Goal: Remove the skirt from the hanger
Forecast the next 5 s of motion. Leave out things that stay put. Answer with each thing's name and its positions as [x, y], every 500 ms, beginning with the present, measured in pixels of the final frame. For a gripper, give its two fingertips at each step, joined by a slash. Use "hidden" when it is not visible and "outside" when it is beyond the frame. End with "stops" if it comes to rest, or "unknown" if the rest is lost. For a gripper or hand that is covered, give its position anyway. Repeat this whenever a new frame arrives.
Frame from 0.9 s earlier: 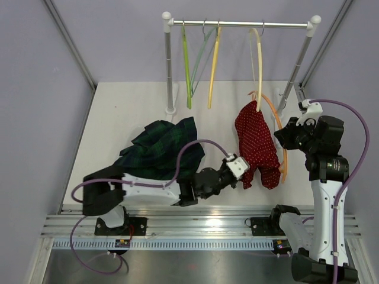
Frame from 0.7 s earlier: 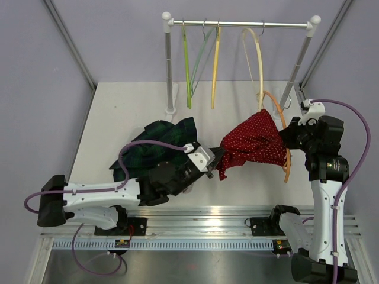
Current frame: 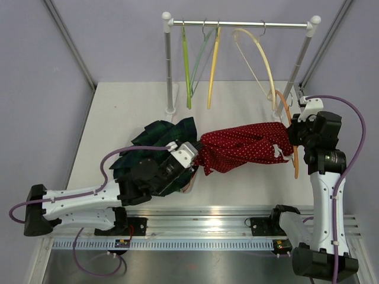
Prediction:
red polka-dot skirt: [246, 146] [214, 171] [231, 181] [235, 180] [236, 179] [236, 179] [236, 179] [228, 173] [186, 158] [163, 143] [167, 152]
orange hanger: [288, 129] [286, 126] [294, 98] [292, 64] [289, 63] [287, 65] stops
cream hanger: [259, 65] [259, 66] [258, 65] [255, 65] [251, 65] stops
robot's left gripper: [205, 141]/[205, 141] [223, 146]/[223, 146] [234, 146]/[246, 166] [222, 156]/[231, 182] [207, 161]/[217, 185] [230, 179]/[227, 202] [238, 190]/[237, 205] [235, 182]/[235, 182] [179, 122]/[179, 122] [128, 97]/[128, 97] [160, 141]/[160, 141]
robot's right gripper: [289, 130]/[291, 129] [287, 126]/[289, 126] [295, 98]/[297, 98] [295, 59]/[297, 59] [290, 63]/[292, 63] [286, 90]/[313, 83] [273, 137]/[295, 131] [272, 140]/[294, 135] stops

